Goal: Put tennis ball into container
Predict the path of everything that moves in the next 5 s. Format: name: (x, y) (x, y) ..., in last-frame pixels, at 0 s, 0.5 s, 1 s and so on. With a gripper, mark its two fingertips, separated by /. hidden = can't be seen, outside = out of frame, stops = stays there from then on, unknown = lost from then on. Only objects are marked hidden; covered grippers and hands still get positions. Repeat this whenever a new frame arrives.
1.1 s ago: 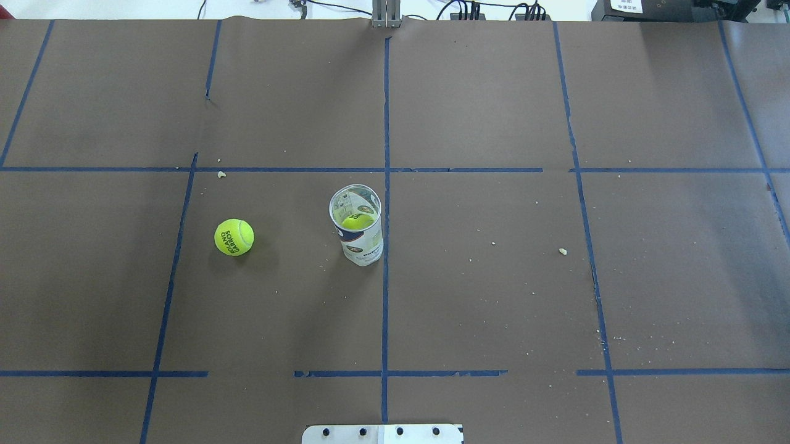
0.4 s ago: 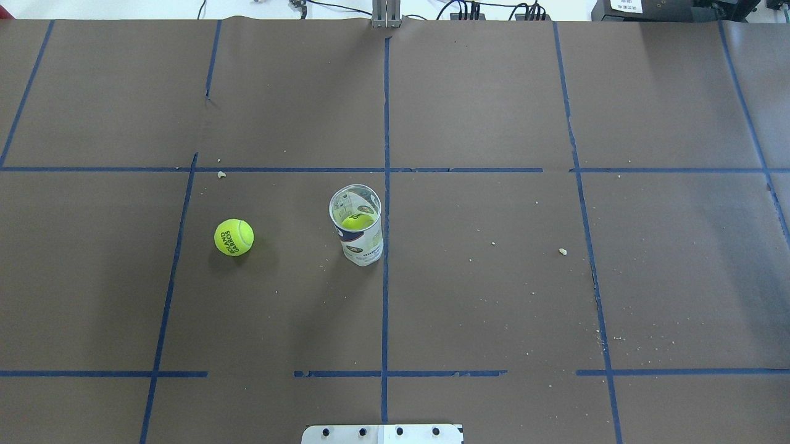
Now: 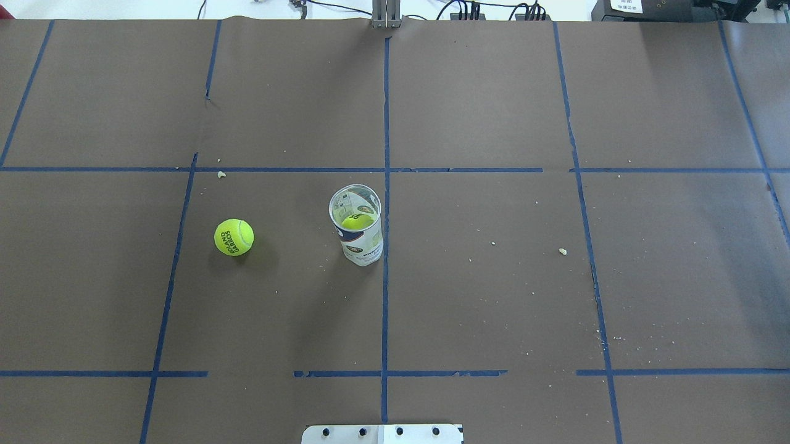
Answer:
yellow tennis ball: (235, 237) (235, 237) (235, 237) (235, 237) (235, 237) (235, 237) (223, 221) (192, 174) (231, 156) (327, 176) (351, 192)
robot's left gripper: outside (74, 146)/(135, 145) (159, 184)/(211, 185) (195, 217)/(243, 214) (205, 234)/(251, 233) (210, 241)/(255, 240) (221, 238)/(253, 237) (177, 181)/(218, 179) (212, 166)/(257, 157) (315, 188)/(358, 175) (332, 200)/(373, 188)

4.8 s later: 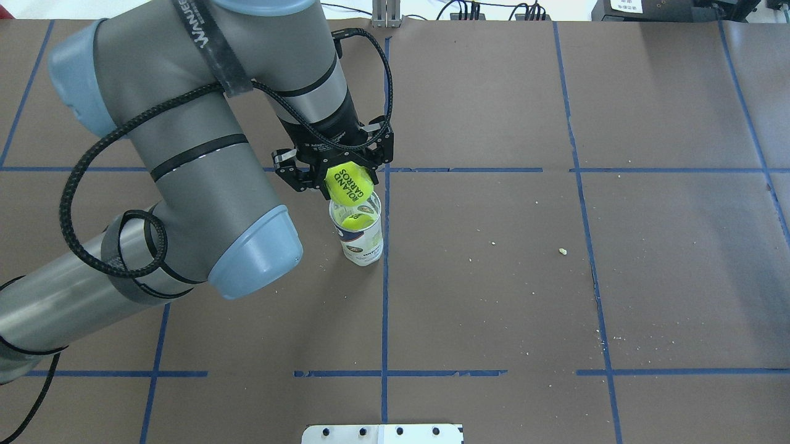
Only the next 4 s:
yellow tennis ball: (349, 183) (354, 203) (356, 211) stops
robot's left gripper: (330, 194)/(371, 181) (329, 204)/(376, 190) (320, 203)/(381, 185) (242, 147)/(304, 138) (50, 74)/(105, 90) outside outside outside outside

